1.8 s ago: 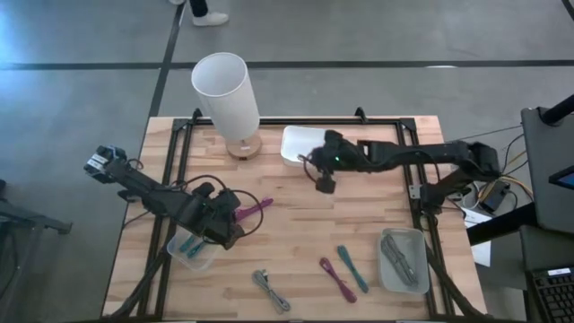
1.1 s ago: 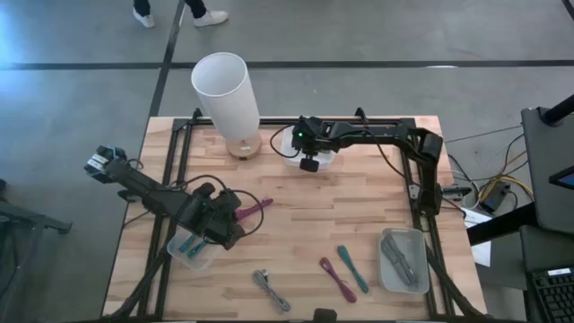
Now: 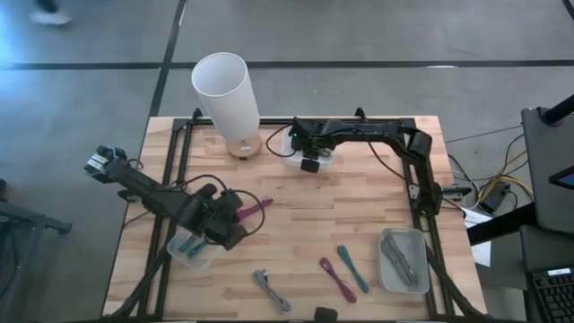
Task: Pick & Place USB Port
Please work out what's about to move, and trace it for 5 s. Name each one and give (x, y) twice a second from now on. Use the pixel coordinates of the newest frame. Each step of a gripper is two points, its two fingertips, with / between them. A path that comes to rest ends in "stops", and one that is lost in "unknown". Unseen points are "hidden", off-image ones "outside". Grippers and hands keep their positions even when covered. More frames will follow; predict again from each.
purple coiled cable: (252, 210) (252, 210) (252, 210) (252, 210) (252, 210) (260, 207) (278, 202) (282, 201) (285, 200) stops
robot's left gripper: (235, 208)/(239, 214) (251, 210)/(255, 217) (255, 208)/(257, 214) (252, 206)/(255, 216) (252, 209)/(254, 214) (260, 209)/(260, 210) (274, 205)/(274, 206) (277, 203)/(278, 204) (283, 204)/(284, 205) (284, 204)/(284, 206) (284, 199)/(286, 205)
robot's right gripper: (307, 152)/(308, 147) (305, 150)/(307, 143) (316, 169)/(317, 162) (320, 175)/(321, 169) (318, 174)/(319, 169) (313, 189)/(313, 181) (301, 208)/(298, 198) (297, 204)/(294, 194) (297, 203)/(294, 194) (296, 198)/(296, 197) (297, 198)/(297, 197)

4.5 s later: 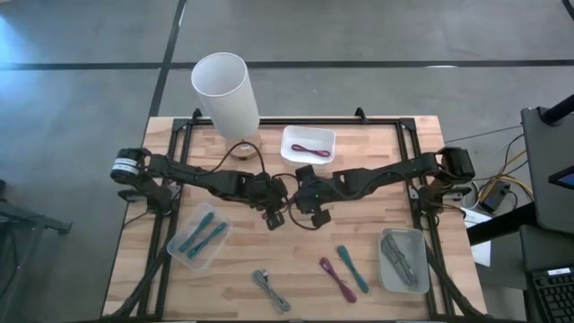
purple coiled cable: (286, 199) (287, 198) (299, 193) (309, 163) (307, 144) (308, 150) (308, 153) stops
robot's left gripper: (284, 204)/(284, 206) (284, 199)/(286, 205) (285, 191)/(288, 198) (286, 191)/(288, 197) (286, 191)/(288, 197) (286, 191)/(288, 197) (286, 191)/(288, 197) (287, 199)/(288, 205) (287, 224)/(286, 231) (277, 263)/(273, 272) (272, 282)/(265, 295)
robot's right gripper: (296, 198)/(296, 197) (297, 198)/(297, 197) (315, 197)/(315, 196) (320, 163)/(320, 162) (318, 148)/(318, 148) (318, 153)/(318, 152) (316, 155)/(318, 150) (315, 162)/(316, 156) (313, 179)/(315, 173) (314, 212)/(314, 203) (305, 239)/(304, 228)

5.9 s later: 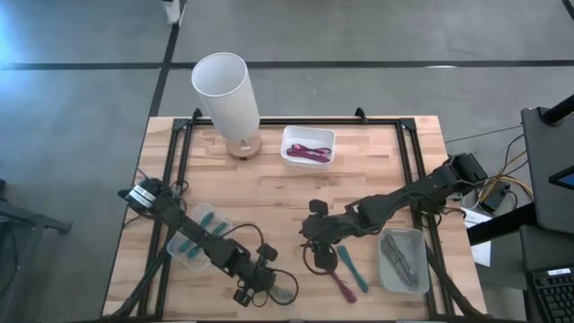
grey coiled cable: (272, 288) (273, 266) (279, 245) (285, 242) (289, 241) (290, 241) (292, 241) (300, 240) (326, 243) (353, 249) (381, 255)
robot's left gripper: (267, 286)/(266, 287) (268, 263)/(268, 265) (276, 242)/(276, 244) (286, 237)/(286, 239) (292, 237)/(292, 240) (292, 238)/(292, 240) (292, 236)/(292, 242) stops
robot's right gripper: (301, 246)/(300, 235) (301, 245)/(300, 234) (298, 249)/(297, 238) (295, 247)/(295, 236) (295, 245)/(295, 236) (296, 241)/(296, 240) (297, 242)/(297, 241) (306, 245)/(306, 244) (326, 251)/(327, 250) (367, 253)/(368, 252) (400, 270)/(402, 269)

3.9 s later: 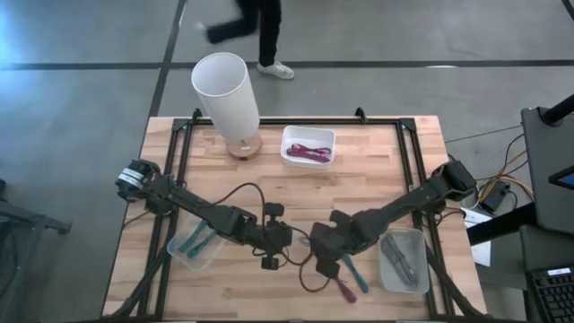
grey coiled cable: (320, 242) (348, 248) (375, 254) (403, 260) (400, 260) stops
robot's right gripper: (322, 248)/(322, 246) (357, 253)/(358, 252) (393, 268)/(394, 267) (413, 275)/(414, 274) (409, 265)/(410, 264) (402, 265)/(405, 263) (393, 276)/(399, 271) (360, 261)/(365, 254) (346, 260)/(351, 252) stops

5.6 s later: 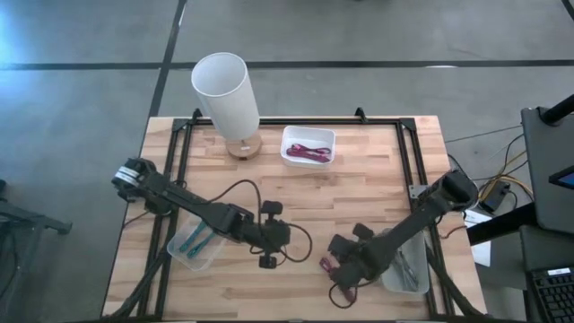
teal coiled cable: hidden hidden hidden (297, 229) (293, 232) (289, 234) (287, 232) (287, 231) (289, 226) (286, 219) (284, 219)
robot's left gripper: (289, 234)/(289, 241) (276, 220)/(275, 228) (270, 217)/(270, 224) (284, 226)/(283, 234) (287, 224)/(287, 233) (285, 213)/(288, 226) (288, 213)/(290, 226) stops
robot's right gripper: (343, 254)/(343, 253) (337, 216)/(337, 215) (314, 230)/(314, 229) (291, 229)/(291, 228) (287, 234)/(287, 233) (287, 234)/(287, 234) (285, 232)/(285, 231) (284, 230)/(284, 229) (287, 223)/(287, 222) (288, 218)/(288, 217) (282, 217)/(282, 217)

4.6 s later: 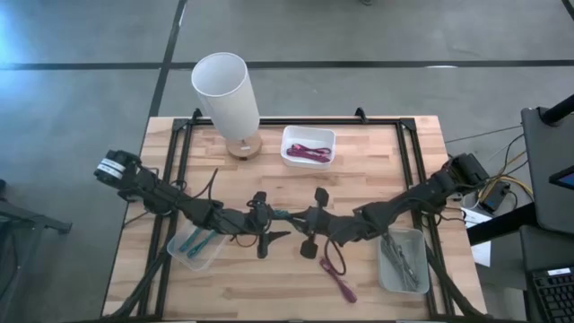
teal coiled cable: (285, 218) (284, 220) (282, 219) (267, 217) (227, 219) (202, 233) (201, 240) stops
purple coiled cable: (338, 280) (338, 280) (338, 280) (338, 280) (338, 280) (338, 280) (338, 280) (338, 280) (338, 280) (337, 279) (326, 266)
robot's left gripper: (289, 218)/(290, 231) (290, 215)/(292, 228) (291, 220)/(292, 222) (282, 223)/(282, 224) (229, 221)/(229, 222) (198, 235)/(198, 236) (194, 241)/(195, 242) (197, 241)/(200, 244) (229, 219)/(231, 224) (242, 208)/(244, 214) (245, 211)/(247, 216)
robot's right gripper: (287, 217)/(287, 216) (282, 217)/(282, 216) (282, 218)/(283, 216) (285, 226)/(288, 215) (289, 232)/(291, 220) (289, 241)/(291, 228) (310, 265)/(311, 253) (322, 276)/(324, 265) (331, 270)/(335, 261) (330, 275)/(332, 268) (320, 262)/(320, 261)

